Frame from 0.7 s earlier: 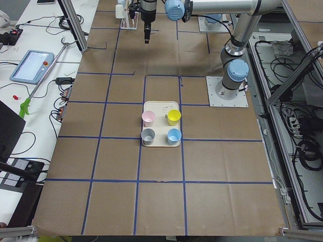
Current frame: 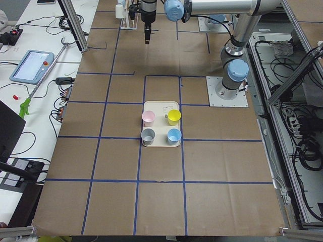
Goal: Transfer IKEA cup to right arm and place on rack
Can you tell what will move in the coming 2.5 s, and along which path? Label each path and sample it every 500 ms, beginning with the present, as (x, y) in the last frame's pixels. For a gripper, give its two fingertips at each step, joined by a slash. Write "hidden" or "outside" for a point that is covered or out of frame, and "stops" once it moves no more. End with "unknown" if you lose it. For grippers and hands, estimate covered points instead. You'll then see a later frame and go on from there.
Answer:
robot's right gripper: outside outside outside stops

